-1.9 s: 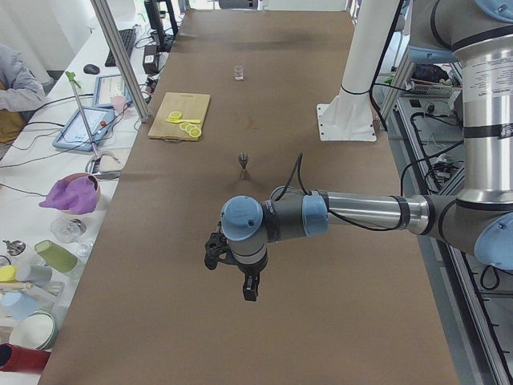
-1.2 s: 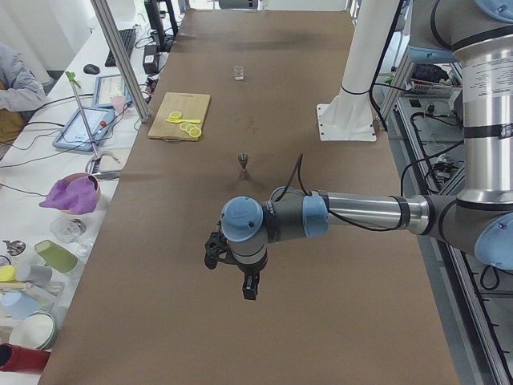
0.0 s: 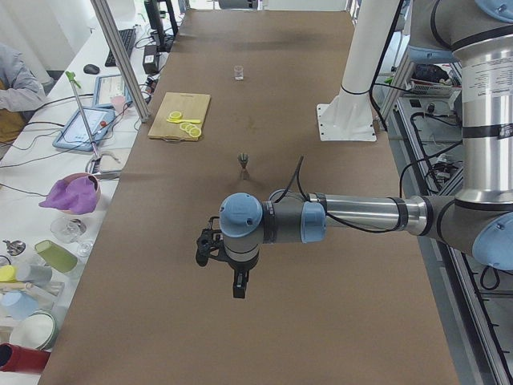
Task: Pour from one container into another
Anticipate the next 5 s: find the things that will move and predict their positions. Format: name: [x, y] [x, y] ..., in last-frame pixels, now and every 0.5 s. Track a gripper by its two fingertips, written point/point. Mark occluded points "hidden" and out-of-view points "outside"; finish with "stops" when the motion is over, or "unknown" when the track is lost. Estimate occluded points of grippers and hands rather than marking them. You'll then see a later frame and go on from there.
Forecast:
robot's left gripper: [242, 291]/[247, 260] [242, 292]/[247, 261] [242, 292]/[247, 261] [242, 291]/[247, 260] [241, 291]/[246, 260] [239, 290]/[244, 259] [231, 285]/[239, 255] [217, 268]/[230, 240] [207, 249]/[226, 228] [192, 221]/[215, 207] [172, 195]/[197, 185]
robot's right gripper: [253, 12]/[256, 5] [253, 12]/[256, 6] [253, 12]/[256, 6] [248, 14]/[251, 7] [240, 15]/[239, 9] [242, 25]/[236, 19] [241, 34]/[234, 29] [241, 43]/[230, 39] [244, 52]/[231, 48] [250, 57]/[236, 55] [252, 54]/[239, 53]

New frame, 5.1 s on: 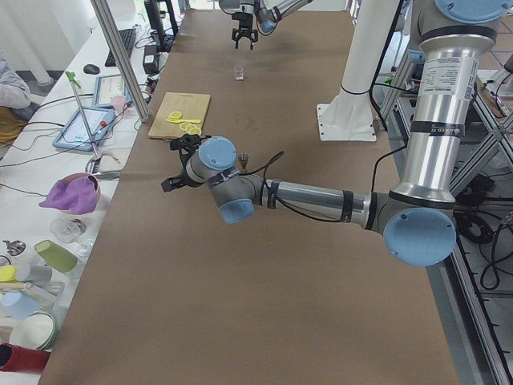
robot's left gripper: [170, 190]/[195, 182] [181, 168]/[205, 166] [206, 163]/[226, 158] [220, 163]/[239, 157] [222, 160]/[241, 154] [226, 156]/[245, 150] [239, 156]/[255, 147] [257, 159]/[270, 147] [266, 164]/[274, 151] [266, 168]/[269, 158] [264, 170]/[266, 158]
robot's right gripper: [252, 54]/[239, 53] [246, 56]/[232, 54] [247, 60]/[232, 58] [250, 64]/[235, 62] [247, 69]/[233, 67] [247, 74]/[233, 73] [248, 77]/[233, 75] [247, 78]/[233, 76] [247, 80]/[233, 78] stops

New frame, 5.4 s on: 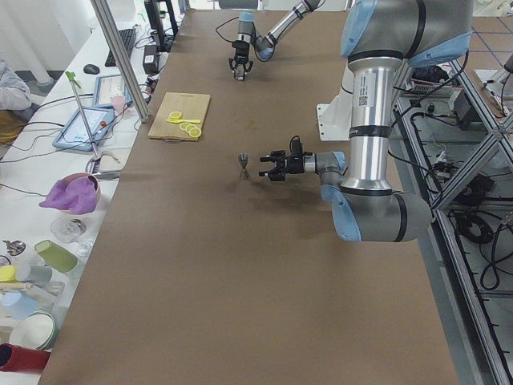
small clear glass cup: [240, 73] [238, 69] [236, 65] [231, 59] [226, 53] [223, 49] [221, 45] [221, 42] [222, 38] [228, 37] [234, 38]
steel jigger: [244, 166] [244, 166] [244, 166] [244, 166] [243, 164] [241, 153] [239, 142] [234, 127] [228, 111] [223, 98] [222, 96]
robot's left gripper: [260, 173]/[261, 160] [249, 176]/[250, 163] [242, 176]/[242, 164] [238, 174]/[238, 162] [237, 171]/[237, 164] [236, 168]/[236, 164] [235, 152]/[236, 148] [228, 130]/[228, 127] [222, 115]/[223, 113] [215, 100]/[217, 99] [215, 99]/[217, 98]
robot's right gripper: [244, 83]/[236, 82] [243, 80]/[235, 79] [240, 74]/[232, 73] [234, 65]/[225, 64] [231, 64]/[223, 63] [227, 61]/[219, 59] [225, 57]/[217, 55] [224, 55]/[216, 53] [226, 50]/[217, 48] [233, 49]/[224, 47] [242, 51]/[232, 50]

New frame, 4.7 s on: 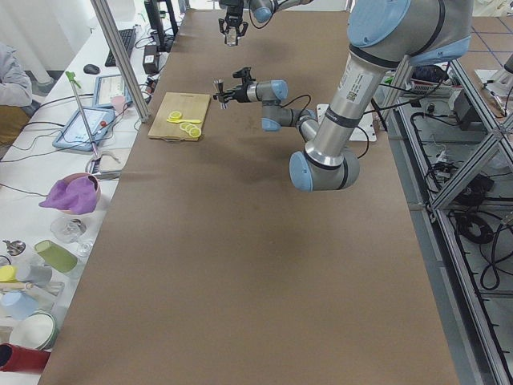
small clear glass cup: [231, 38] [235, 39] [239, 40] [225, 46] [222, 49] [220, 51] [225, 53] [230, 55] [235, 56] [239, 58] [242, 59]
steel jigger: [221, 95] [222, 96] [222, 98] [226, 102] [231, 96] [235, 90] [237, 89] [238, 88] stops
robot's left gripper: [215, 98]/[217, 97] [215, 100]/[218, 98] [218, 103]/[221, 102] [220, 106]/[222, 104] [222, 98]/[224, 97] [230, 91]/[232, 90] [232, 88]/[235, 87] [233, 89]/[236, 88] stops
robot's right gripper: [236, 49]/[227, 48] [244, 51]/[234, 51] [242, 54]/[233, 53] [232, 58]/[222, 58] [228, 60]/[218, 60] [226, 63]/[216, 63] [228, 66]/[218, 67] [237, 66]/[227, 67] [245, 67]/[235, 68] [248, 68]/[238, 70] [250, 67]/[240, 68]

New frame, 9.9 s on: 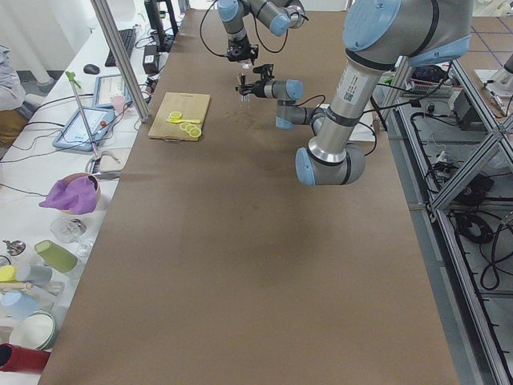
small clear glass cup: [246, 62] [246, 59] [245, 57] [242, 51] [237, 46] [234, 42] [235, 43] [236, 44] [237, 46] [237, 50] [241, 56]
steel jigger: [242, 87] [244, 87] [245, 87] [245, 91] [245, 94] [244, 104] [242, 124] [240, 144] [239, 162] [240, 174] [239, 180]
robot's left gripper: [237, 90]/[239, 88] [238, 89]/[241, 88] [239, 89]/[242, 88] [240, 92]/[242, 90] [239, 94]/[242, 93] [236, 101]/[239, 100] [230, 116]/[233, 115] [232, 144]/[234, 142] [232, 169]/[234, 167] [232, 179]/[234, 176] [231, 186]/[232, 183]
robot's right gripper: [254, 68]/[244, 69] [253, 66]/[243, 68] [252, 64]/[242, 65] [247, 60]/[237, 61] [242, 54]/[233, 54] [240, 52]/[230, 51] [240, 55]/[231, 54] [242, 55]/[233, 54] [242, 57]/[234, 54] [241, 62]/[233, 60] [245, 66]/[237, 64]

